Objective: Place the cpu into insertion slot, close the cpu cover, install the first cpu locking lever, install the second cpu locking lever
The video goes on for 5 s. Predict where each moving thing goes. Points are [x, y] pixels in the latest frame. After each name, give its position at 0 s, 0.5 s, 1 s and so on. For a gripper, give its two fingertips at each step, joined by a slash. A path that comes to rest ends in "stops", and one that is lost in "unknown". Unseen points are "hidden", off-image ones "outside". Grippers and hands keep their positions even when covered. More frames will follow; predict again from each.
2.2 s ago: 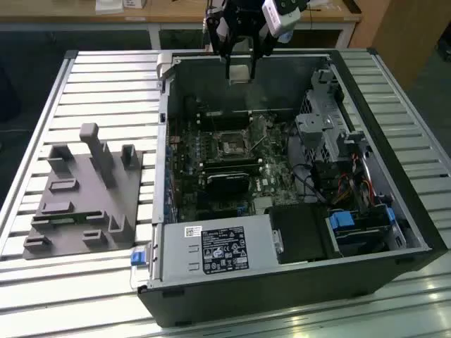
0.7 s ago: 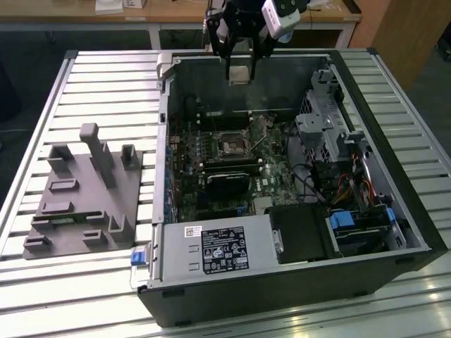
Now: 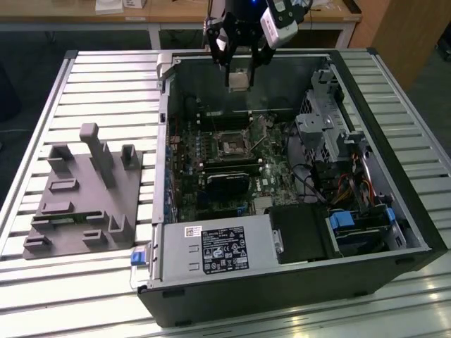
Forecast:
silver cpu chip: [239, 82] [238, 86] [238, 91] [237, 95] [237, 99] [237, 104] [236, 108] [237, 112] [238, 115] [238, 119] [238, 122]
gripper: [249, 111]/[224, 111] [248, 115]/[224, 115] [248, 119]/[224, 119] [247, 123]/[224, 123] [247, 127]/[224, 127] [246, 131]/[223, 131] [246, 134]/[223, 134] [246, 138]/[223, 138] [248, 142]/[226, 142] [249, 145]/[227, 145] [248, 148]/[226, 148]

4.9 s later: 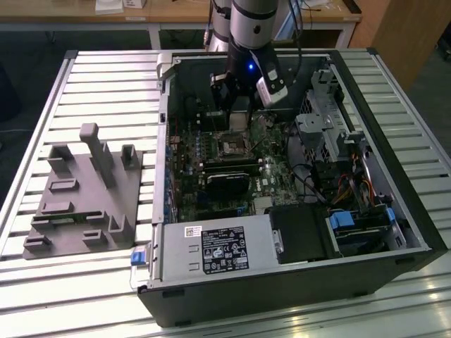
gripper: [248, 148]/[226, 148] [248, 150]/[226, 150] [248, 150]/[226, 150] [249, 151]/[227, 150] [249, 152]/[228, 150] [250, 153]/[229, 149] [250, 154]/[230, 149] [251, 155]/[231, 149] [251, 157]/[232, 149] stops

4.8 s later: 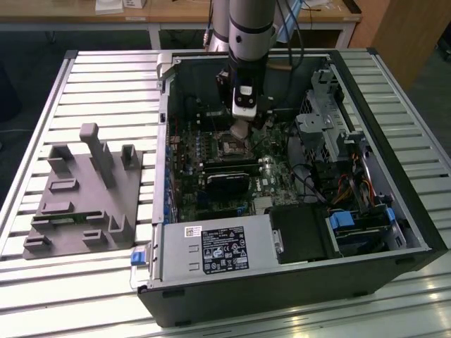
silver cpu chip: [240, 129] [240, 130] [240, 132] [240, 133] [239, 133] [239, 134] [238, 135] [238, 136] stops
gripper: [251, 159]/[234, 150] [252, 161]/[235, 150] [251, 162]/[236, 151] [251, 164]/[237, 151] [249, 165]/[236, 152] [247, 166]/[235, 153] [246, 167]/[235, 153] [245, 168]/[235, 154] [244, 170]/[236, 155] stops

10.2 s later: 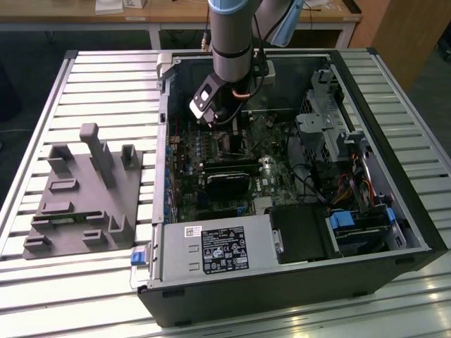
gripper: [234, 176]/[233, 161] [234, 176]/[233, 161] [234, 177]/[233, 162] [234, 177]/[233, 162] [234, 178]/[233, 160] [234, 176]/[233, 158] [235, 174]/[233, 157] [234, 174]/[233, 157] [234, 172]/[233, 161] [234, 168]/[234, 165] [234, 167]/[234, 166]

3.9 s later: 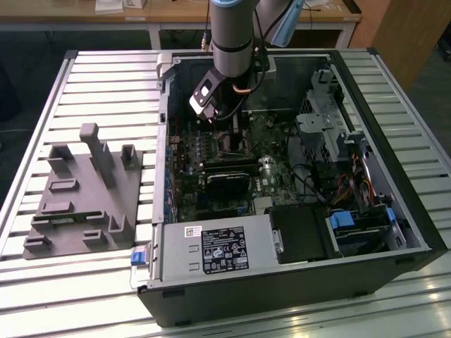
gripper: [234, 172]/[233, 160] [234, 169]/[234, 164] [234, 167]/[234, 166] [234, 167]/[234, 167] [234, 168]/[234, 168] [234, 166]/[234, 166] [234, 161]/[234, 161] [235, 156]/[235, 156] stops

